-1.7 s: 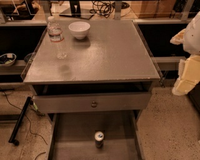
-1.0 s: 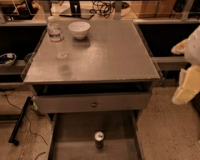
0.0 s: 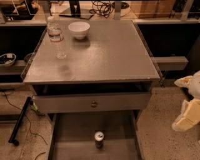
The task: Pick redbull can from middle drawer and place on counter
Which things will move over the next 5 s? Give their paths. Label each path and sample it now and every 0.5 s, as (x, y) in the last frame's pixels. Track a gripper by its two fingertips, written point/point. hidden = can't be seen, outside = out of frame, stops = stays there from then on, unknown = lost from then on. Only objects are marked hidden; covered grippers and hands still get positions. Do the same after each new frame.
robot gripper: (175, 82)/(173, 128) (172, 88)/(170, 132) (169, 93)/(167, 136) (164, 98)/(163, 140) (157, 103)/(157, 143) (151, 106)/(152, 144) (147, 110)/(149, 146) (145, 114)/(146, 148) (140, 117)/(143, 150) (140, 118)/(143, 151) (140, 119)/(146, 151)

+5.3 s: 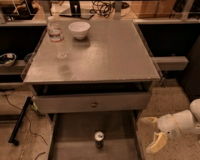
robot gripper: (141, 120)/(147, 151) (138, 120)/(144, 149) (134, 120)/(140, 148) (130, 120)/(136, 147) (129, 123)/(134, 149) (131, 125)/(136, 152) (132, 126)/(138, 154) (127, 125)/(133, 151) (125, 123)/(130, 149) (118, 125)/(124, 151) (116, 126)/(122, 153)

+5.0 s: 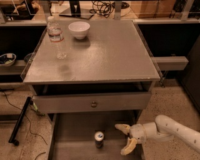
robot gripper: (116, 126)/(122, 153) (111, 125)/(117, 155) (110, 126)/(115, 155) (108, 126)/(114, 155) (105, 124)/(110, 153) (102, 123)/(108, 152) (101, 124)/(107, 153) (101, 124)/(108, 154) (102, 123)/(108, 155) (104, 124)/(110, 156) (104, 122)/(108, 156)

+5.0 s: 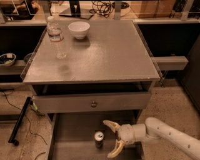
Red Bull can: (99, 139) (99, 139) (99, 139) (99, 139) (99, 139) (99, 139) (99, 139) (99, 140) (99, 140) (99, 142) (99, 144)
robot gripper: (104, 122)/(108, 156) (102, 120)/(106, 154) (99, 121)/(103, 156) (96, 123)/(100, 158) (95, 122)/(99, 157) (95, 122)/(99, 155) (97, 121)/(100, 153) (95, 122)/(98, 154) (92, 123)/(96, 155) (89, 130)/(91, 147) (89, 136)/(90, 138)

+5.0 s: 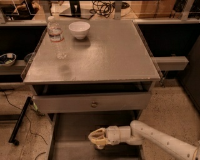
robot gripper: (89, 136)/(90, 138) (89, 136)/(89, 138) (89, 136)/(89, 138) (91, 129)/(92, 131) (92, 127)/(93, 129) (92, 127)/(93, 129) (92, 128)/(93, 130) (93, 120)/(98, 142) (98, 116)/(104, 148) (98, 118)/(100, 151) (95, 122)/(96, 156)

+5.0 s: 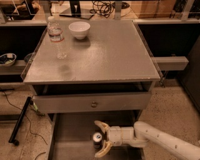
Red Bull can: (97, 141) (97, 141) (97, 141) (96, 142) (96, 143) (95, 144) (95, 144) (97, 145) (104, 149) (108, 152) (108, 152)
robot gripper: (95, 122)/(96, 156) (94, 124)/(93, 157) (93, 124)/(92, 158) (89, 130)/(88, 149) (87, 134)/(88, 141) (88, 136)/(88, 138) (87, 136)/(88, 138) (88, 135)/(89, 137) (89, 131)/(90, 133) (93, 127)/(94, 130) (102, 125)/(103, 128)

